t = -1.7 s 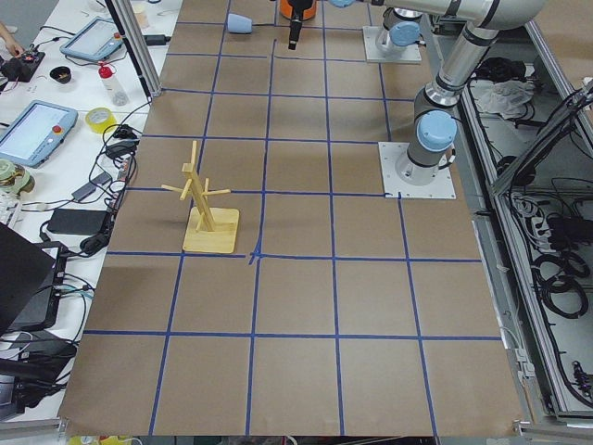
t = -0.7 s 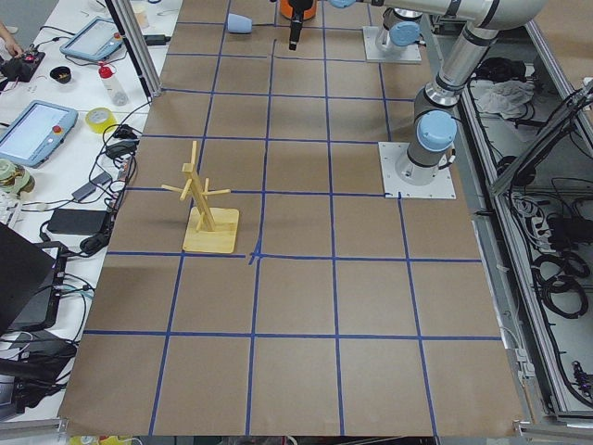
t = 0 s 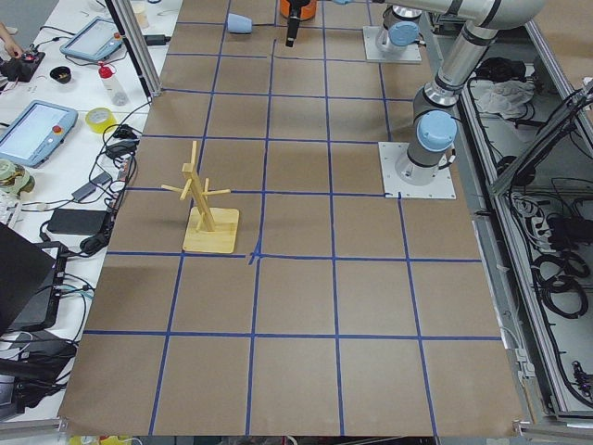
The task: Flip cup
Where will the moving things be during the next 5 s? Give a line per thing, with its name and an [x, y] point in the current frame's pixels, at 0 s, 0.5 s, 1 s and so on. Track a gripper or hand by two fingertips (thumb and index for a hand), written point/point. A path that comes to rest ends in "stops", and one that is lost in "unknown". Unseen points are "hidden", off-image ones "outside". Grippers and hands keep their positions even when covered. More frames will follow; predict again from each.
light blue cup: [239, 24] [239, 24] [239, 24] [239, 24] [239, 24] [239, 24] [237, 28] [232, 38] [228, 47] [230, 61] [240, 81]
robot's right gripper: outside outside [262, 1]/outside [248, 20]/[251, 6] [243, 27]/[246, 13] [241, 31]/[244, 17] [239, 34]/[242, 24] [233, 25]/[232, 15] [232, 45]/[223, 34] [240, 70]/[225, 63] [252, 90]/[235, 87]

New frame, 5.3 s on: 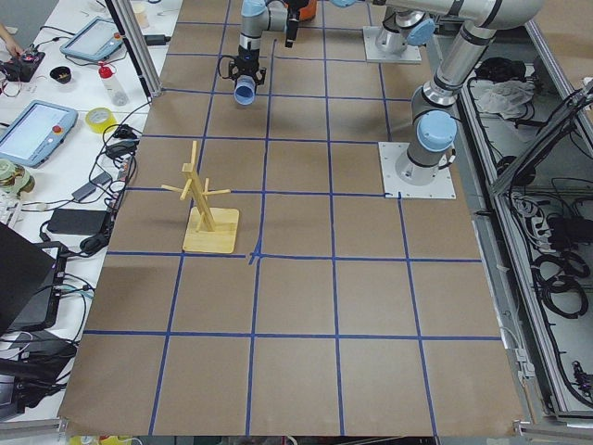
light blue cup: [245, 91] [249, 97] [253, 103] [255, 106] stops
person's hand: [21, 51]/[18, 57] [21, 51]/[18, 57] [21, 51]/[18, 57] [21, 51]/[18, 58] [21, 51]/[18, 58] [21, 51]/[18, 58] [21, 51]/[18, 58] [21, 51]/[18, 58] [19, 44]/[18, 50] [16, 36]/[18, 41] [14, 29]/[18, 32]
robot's left gripper: [288, 48]/[289, 29] [288, 48]/[289, 29] [288, 48]/[289, 29] [290, 49]/[290, 30] [288, 54]/[290, 35] [277, 67]/[278, 44] [260, 91]/[260, 66] [257, 98]/[256, 73] [254, 109]/[253, 85] [256, 116]/[254, 93] [257, 110]/[255, 87]
robot's right gripper: [258, 98]/[241, 96] [263, 105]/[246, 103] [263, 103]/[242, 100] [256, 83]/[235, 75] [249, 56]/[235, 43] [256, 29]/[254, 15] outside outside stops

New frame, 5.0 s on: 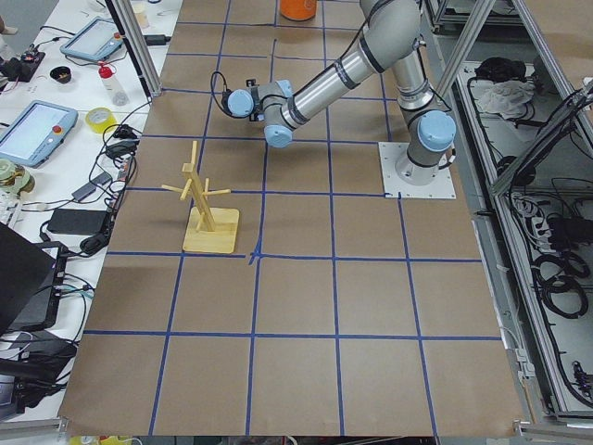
light blue cup: [258, 106] [257, 105] [256, 103] [254, 98] [244, 113] [233, 128] [229, 136] [226, 145] [222, 154] stops
robot's left gripper: [257, 110]/[255, 87] [255, 106]/[253, 84] [253, 101]/[252, 86] [252, 90]/[251, 89] [247, 92]/[247, 91] [236, 116]/[236, 115] [224, 132]/[224, 131] [223, 143]/[223, 142] [221, 144]/[226, 135] [239, 116]/[245, 101] [277, 65]/[281, 49]

